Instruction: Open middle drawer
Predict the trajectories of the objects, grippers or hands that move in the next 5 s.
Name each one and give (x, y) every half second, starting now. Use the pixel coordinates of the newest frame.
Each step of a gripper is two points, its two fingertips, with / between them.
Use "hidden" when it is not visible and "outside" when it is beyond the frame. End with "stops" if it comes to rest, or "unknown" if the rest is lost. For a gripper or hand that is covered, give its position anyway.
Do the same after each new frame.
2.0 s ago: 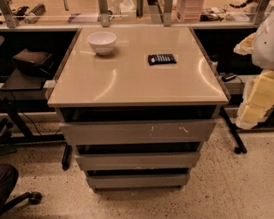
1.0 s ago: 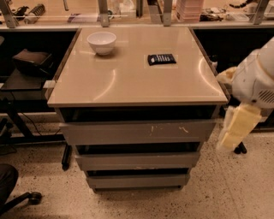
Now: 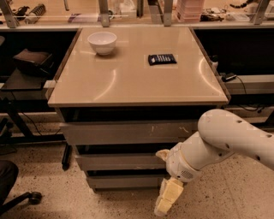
robot gripper: (157, 154)/(158, 213) (158, 152)/(155, 211) (165, 145)/(153, 198) (166, 139)/(154, 191) (170, 139)/(161, 191) (172, 139)/(166, 191) (171, 141)/(167, 193) (174, 143)/(168, 195) (179, 143)/(172, 195) (183, 143)/(176, 194) (185, 134)/(178, 182)

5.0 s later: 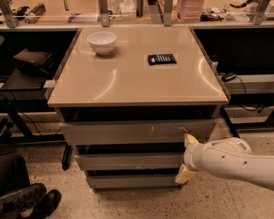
robot gripper: (185, 134)/(178, 182) (184, 135)/(176, 182) (179, 142)/(172, 190) (170, 155)/(164, 199) (168, 156)/(162, 199) (171, 153)/(163, 195) (173, 149)/(164, 190) (169, 147)/(159, 186) (165, 145)/(155, 183) (164, 146)/(155, 175) (163, 148)/(157, 165)

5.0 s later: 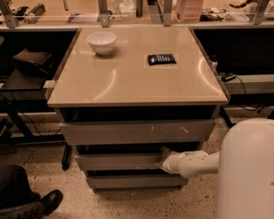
grey drawer: (138, 157) (138, 158) (138, 158) (138, 159) (138, 160) (138, 162) (138, 163) (138, 164) (138, 165) stops
robot gripper: (163, 148)/(157, 165) (163, 148)/(157, 165) (163, 149)/(157, 165) (162, 150)/(156, 166) (161, 153)/(156, 168) (160, 156)/(155, 170) (160, 159)/(155, 172) (160, 160)/(155, 173) (160, 162)/(155, 175) (161, 164)/(156, 178) (161, 166)/(156, 180)

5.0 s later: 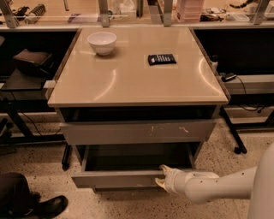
grey drawer: (138, 167) (138, 168) (139, 170) (139, 172) (139, 174) (139, 175) (139, 177) (140, 177) (140, 177) (140, 178) (140, 180)
robot gripper: (161, 166)/(156, 180) (161, 169)/(156, 182) (161, 173)/(158, 186) (163, 176)/(160, 189) (165, 179)/(161, 191) (166, 182)/(162, 194) (167, 184)/(163, 196) (168, 185)/(164, 197) (169, 186)/(164, 198) (170, 188)/(165, 200) (170, 190)/(165, 202)

